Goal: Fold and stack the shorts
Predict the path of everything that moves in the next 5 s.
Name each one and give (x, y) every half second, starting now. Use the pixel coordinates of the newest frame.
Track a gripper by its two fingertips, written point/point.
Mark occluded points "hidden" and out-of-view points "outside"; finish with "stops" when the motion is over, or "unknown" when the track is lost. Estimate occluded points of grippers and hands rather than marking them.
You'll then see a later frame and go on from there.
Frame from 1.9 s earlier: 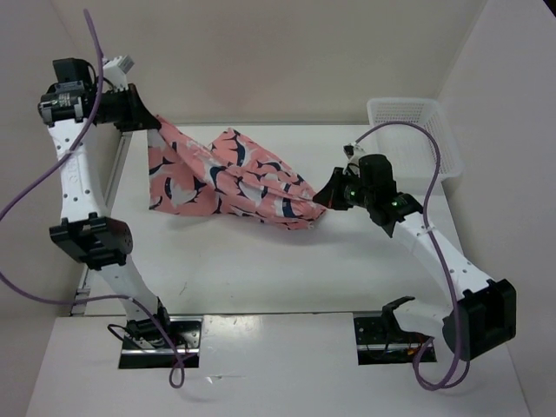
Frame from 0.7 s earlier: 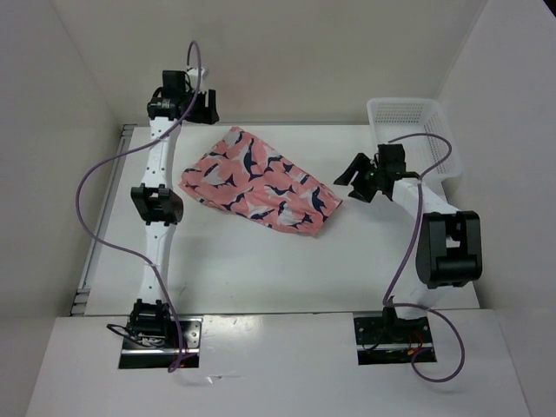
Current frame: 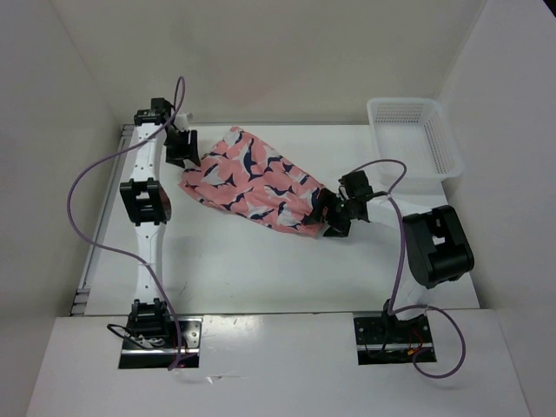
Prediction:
pink shark-print shorts: (256, 186) (252, 191) (259, 201) (260, 202) (260, 202) (260, 202) (261, 201) (266, 199) (273, 193) (252, 200) (240, 203)
robot's left gripper: (185, 167)/(199, 165) (192, 199)/(193, 199) (192, 228)/(200, 226) (180, 163)/(194, 162) (205, 166)/(219, 165) (198, 168)/(210, 168) (198, 173)/(210, 173) (204, 174)/(218, 173) (221, 184)/(237, 185) (205, 180)/(223, 180) (207, 189)/(212, 189)
robot's right gripper: (306, 223)/(324, 234) (315, 227)/(315, 227) (336, 205)/(346, 210) (338, 203)/(353, 212) (330, 199)/(345, 215) (329, 207)/(343, 224) (336, 214)/(336, 214) (343, 200)/(343, 200) (344, 164)/(344, 164) (257, 191)/(257, 191) (245, 193)/(245, 193)

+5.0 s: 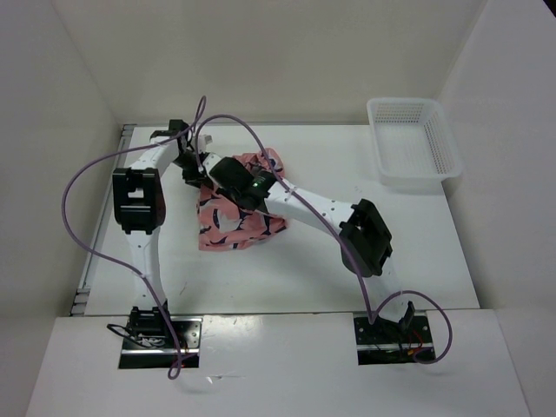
pink shark-print shorts: (240, 203) (236, 204) (242, 207) (242, 207) (242, 209) (242, 209) (242, 209) (247, 211) (270, 208) stops
robot's left gripper: (206, 189)/(212, 188) (217, 190)/(217, 190) (200, 174)/(211, 173) (205, 160)/(220, 159) (222, 185)/(225, 185) (219, 180)/(234, 181) (207, 192)/(223, 192) (210, 224)/(221, 223) (234, 215)/(244, 215) (228, 201)/(246, 202) (165, 101)/(195, 105)
robot's right gripper: (244, 193)/(244, 193) (224, 190)/(224, 190) (206, 222)/(215, 206) (232, 215)/(246, 200) (265, 235)/(265, 235) (260, 226)/(277, 214) (277, 225)/(293, 223) (279, 233)/(283, 232) (303, 231)/(303, 231) (314, 213)/(338, 217) (370, 137)/(398, 147)

